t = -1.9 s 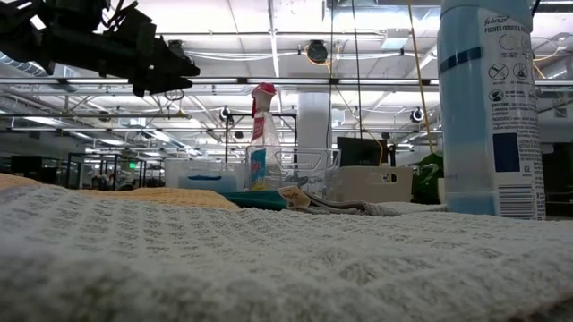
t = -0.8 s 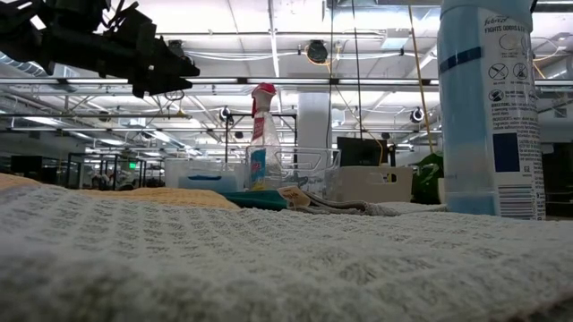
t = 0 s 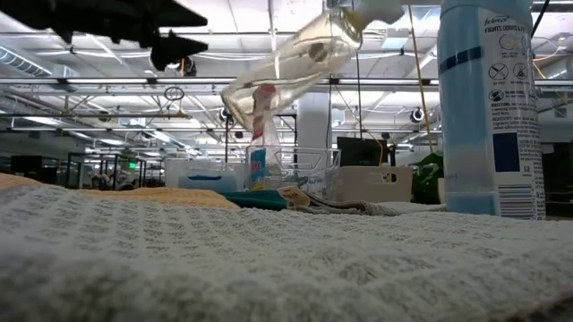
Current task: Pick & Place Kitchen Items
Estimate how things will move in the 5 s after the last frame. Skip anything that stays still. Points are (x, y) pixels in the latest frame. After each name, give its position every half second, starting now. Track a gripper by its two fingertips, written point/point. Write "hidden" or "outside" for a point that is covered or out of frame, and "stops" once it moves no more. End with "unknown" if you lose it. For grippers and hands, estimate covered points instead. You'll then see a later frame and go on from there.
clear spray bottle with white trigger: (304, 59) (301, 67) (298, 75) (297, 75) (303, 76) (279, 43) (276, 36) (276, 41) (275, 48) (273, 47) (270, 46)
robot's left gripper: (209, 49)/(208, 25) (264, 63)/(261, 46) (295, 80)/(296, 63) (296, 81)/(301, 70) (304, 79)/(312, 64) (281, 49)/(282, 28) (278, 38)/(274, 14) (278, 44)/(275, 21) (276, 53)/(277, 33) (251, 39)/(254, 22) (253, 56)/(259, 41)
robot's right gripper: outside (355, 25)/(354, 27) (352, 2)/(351, 4) outside outside outside outside outside outside outside outside

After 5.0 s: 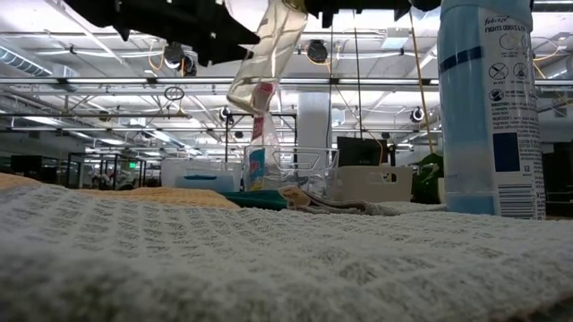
clear spray bottle with white trigger: (270, 46) (285, 55) (300, 98) (294, 127) (290, 145) stops
robot's left gripper: (253, 56)/(259, 41) (264, 65)/(271, 52) (261, 65)/(267, 52) (260, 68)/(266, 55) (260, 69)/(266, 56) (260, 69)/(266, 56) (260, 69)/(266, 56) (259, 74)/(265, 60) (256, 82)/(262, 67) stops
robot's right gripper: outside outside/(288, 4) (292, 49)/(296, 52) (281, 82)/(286, 84) (279, 100)/(285, 102) (277, 95)/(290, 100) (306, 59)/(316, 67) outside/(383, 17) outside/(460, 16) (548, 1)/(520, 30) outside

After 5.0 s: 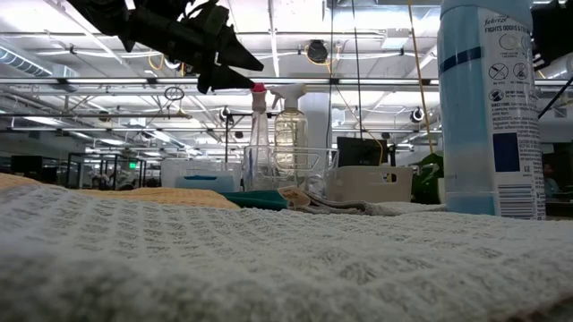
blue Febreze air freshener can: (490, 100) (490, 100) (489, 100) (487, 100) (480, 100) (507, 93) (426, 50) (349, 53) (288, 77) (283, 79) (278, 81)
robot's right gripper: outside outside/(502, 6) outside/(447, 7) outside outside outside outside outside (288, 23)/(294, 31) (271, 77)/(278, 83) (268, 85)/(276, 90)

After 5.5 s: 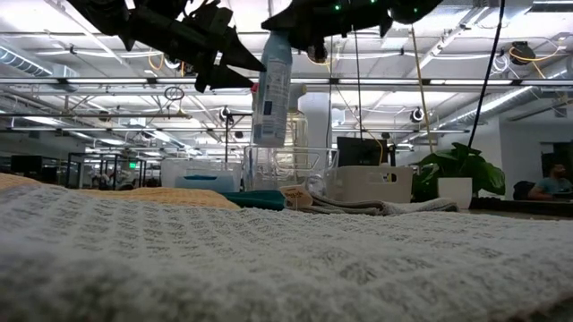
blue Febreze air freshener can: (273, 82) (270, 116) (267, 139) (269, 145) (273, 147) stops
robot's right gripper: (269, 28)/(275, 37) (261, 54)/(267, 61) (252, 87)/(260, 91) (261, 101)/(271, 105) (262, 91)/(277, 98) (289, 61)/(300, 70) (355, 65)/(354, 82) (411, 107)/(405, 125) (413, 138)/(415, 159) (414, 192)/(423, 214) (405, 211)/(412, 229)

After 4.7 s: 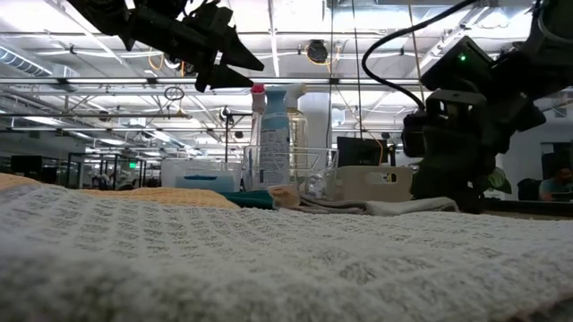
folded gray dish towel: (367, 206) (369, 200) (371, 194) (368, 148) (366, 102) (361, 108) (354, 144) (351, 157) (355, 160) (359, 163) (365, 156)
robot's right gripper: (406, 189)/(411, 215) (406, 214)/(409, 224) (398, 181)/(398, 181) (406, 89)/(406, 89) (378, 27)/(378, 27) (357, 72)/(357, 72) (359, 110)/(359, 110) (355, 130)/(355, 130) (358, 139)/(358, 139) (362, 125)/(362, 125) (374, 131)/(374, 131)

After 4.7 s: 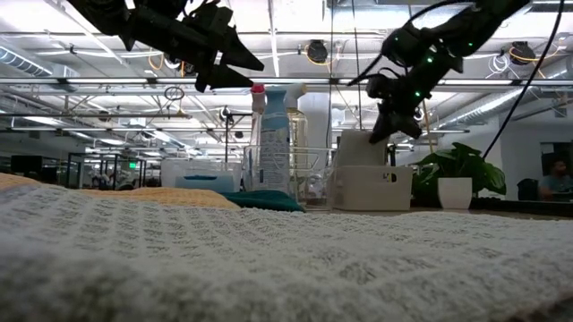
folded gray dish towel: (361, 164) (367, 151) (371, 148) (369, 158) (364, 172) (364, 180) (366, 185) stops
robot's right gripper: (369, 136)/(369, 136) (373, 109)/(373, 109) (385, 111)/(385, 111) (374, 132)/(374, 132) (357, 148)/(357, 148) (359, 167)/(359, 167) (366, 169)/(364, 163) (356, 156)/(359, 144) (331, 137)/(335, 125) (309, 111)/(313, 103) (304, 74)/(306, 76)

